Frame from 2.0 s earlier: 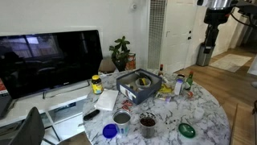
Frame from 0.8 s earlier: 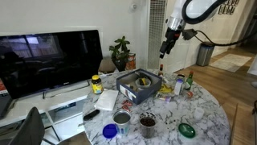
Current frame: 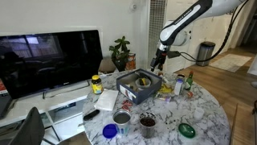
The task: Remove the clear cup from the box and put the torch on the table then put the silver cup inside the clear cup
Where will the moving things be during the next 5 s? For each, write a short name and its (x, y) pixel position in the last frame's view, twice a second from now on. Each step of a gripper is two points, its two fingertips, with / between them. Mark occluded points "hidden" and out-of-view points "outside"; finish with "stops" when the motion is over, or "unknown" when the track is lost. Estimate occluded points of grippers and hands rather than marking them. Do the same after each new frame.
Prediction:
clear plastic cup: (143, 85) (143, 85) (143, 85) (143, 85) (143, 85) (144, 84) (142, 77) (152, 80) (159, 92) (158, 98) (158, 100)
black and yellow torch: (143, 83) (143, 83) (143, 83) (143, 83) (143, 83) (144, 81) (142, 72) (152, 73) (159, 87) (158, 95) (156, 98)
gripper: (159, 69)/(153, 71) (156, 76)/(150, 77) (155, 79)/(148, 80) (152, 82)/(147, 83) (149, 84)/(148, 84) (148, 83)/(148, 83) (146, 71)/(145, 71) (158, 72)/(158, 72) (162, 86)/(162, 86) (160, 92)/(160, 92) (161, 88)/(158, 90)

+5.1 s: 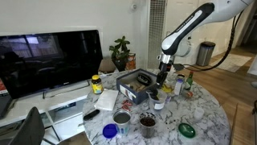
black and yellow torch: (156, 98) (156, 98) (156, 98) (156, 98) (156, 98) (156, 98) (156, 98) (156, 98) (156, 96) (155, 94) (154, 85)
gripper: (161, 86)/(158, 88) (161, 76)/(157, 78) (161, 81)/(158, 84) (163, 87)/(162, 90) (162, 88)/(163, 91) (157, 88)/(162, 92) (155, 91)/(160, 96) (151, 91)/(157, 96) (151, 92)/(155, 96) (150, 86)/(154, 89) (150, 75)/(154, 77)

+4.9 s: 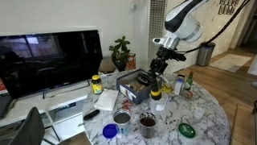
black and yellow torch: (154, 85) (153, 80) (149, 89) (148, 91) (142, 92) (141, 98) (144, 106) stops
gripper: (150, 76)/(154, 79) (149, 69)/(154, 71) (144, 78)/(149, 80) (144, 80)/(149, 82) (139, 82)/(143, 85) (138, 90)/(142, 94) (140, 95)/(144, 99) (138, 85)/(145, 90) (135, 82)/(142, 87) (132, 100)/(138, 110) (125, 109)/(132, 119)

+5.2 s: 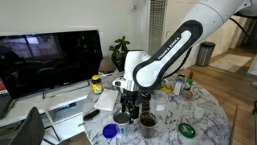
silver cup: (122, 122) (122, 122) (121, 119) (111, 104) (131, 93) (150, 82) (161, 78) (159, 85) (159, 94) (159, 101) (159, 101)
gripper: (124, 112)/(131, 122) (127, 119)/(131, 124) (126, 119)/(126, 120) (116, 103)/(116, 103) (124, 65)/(125, 65) (157, 64)/(157, 64) (168, 80)/(168, 80) (164, 87)/(164, 88) (161, 90)/(163, 93) (160, 76)/(165, 83) (164, 56)/(170, 64)

